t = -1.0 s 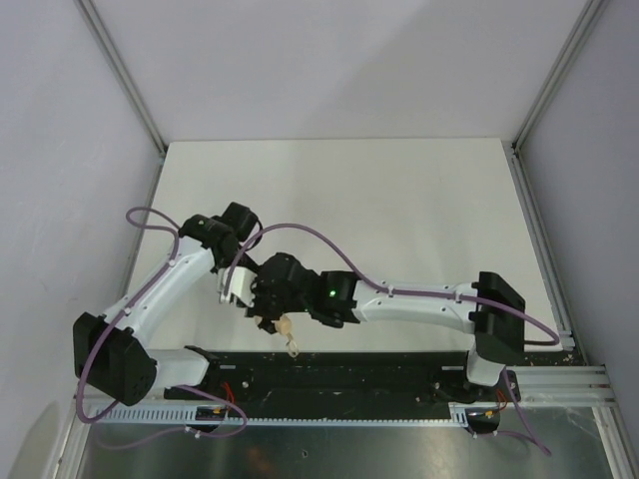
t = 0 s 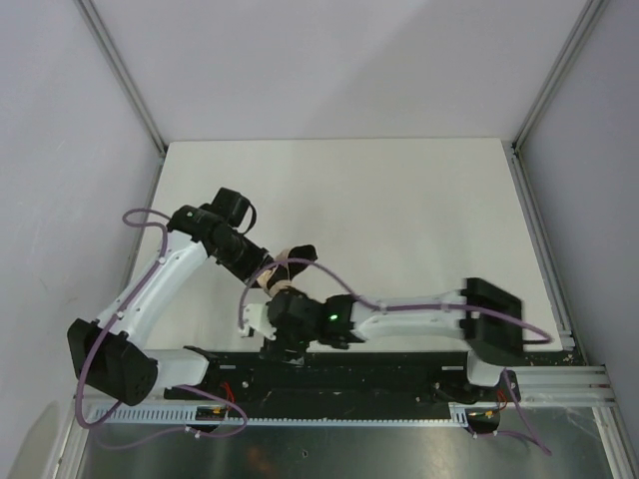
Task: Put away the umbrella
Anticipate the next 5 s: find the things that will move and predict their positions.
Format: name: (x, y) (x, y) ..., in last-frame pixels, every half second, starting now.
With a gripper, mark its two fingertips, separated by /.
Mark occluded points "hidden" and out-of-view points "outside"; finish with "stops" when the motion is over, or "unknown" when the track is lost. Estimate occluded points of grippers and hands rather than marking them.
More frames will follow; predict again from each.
beige and black folding umbrella: (275, 278) (278, 276) (271, 265) (268, 246) (266, 242) (245, 224) (211, 194) (219, 201) (227, 208) (208, 210) (200, 211)
robot's left gripper: (271, 287)/(278, 277) (266, 277)/(273, 268) (252, 259)/(260, 251) (253, 242)/(260, 234) (261, 247)/(267, 238) (242, 227)/(251, 220) (189, 189)/(197, 189) (196, 207)/(208, 216) (200, 197)/(230, 205) (228, 213)/(263, 214) (194, 214)/(222, 203)
robot's right gripper: (281, 354)/(283, 327) (331, 361)/(319, 314) (328, 311)/(328, 311) (328, 338)/(328, 338) (272, 289)/(272, 289) (313, 304)/(313, 304) (364, 300)/(364, 300) (371, 293)/(371, 293) stops

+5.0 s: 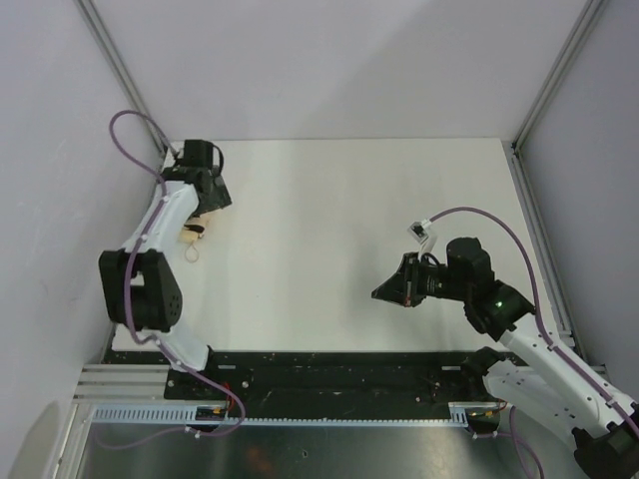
beige and black folding umbrella: (200, 211) (200, 211) (200, 211) (200, 211) (274, 188) (334, 194) (341, 207) (408, 185) (456, 196) (457, 202) (461, 204)
robot's left gripper: (193, 217)/(220, 207) (188, 201)/(215, 203) (188, 213)/(207, 215) (197, 211)/(200, 210) (274, 190)/(276, 189) (332, 202)/(333, 202) (336, 213)/(341, 211) (296, 241)/(309, 232) (309, 276)/(321, 278) stops
robot's right gripper: (373, 293)/(373, 293) (380, 297)/(380, 297) (381, 295)/(381, 295) (381, 292)/(381, 292) (355, 271)/(359, 271) (321, 214)/(332, 211) (325, 224)/(330, 223) (387, 195)/(393, 198) (442, 199)/(446, 205) (449, 199)/(467, 217) (460, 201)/(485, 220)

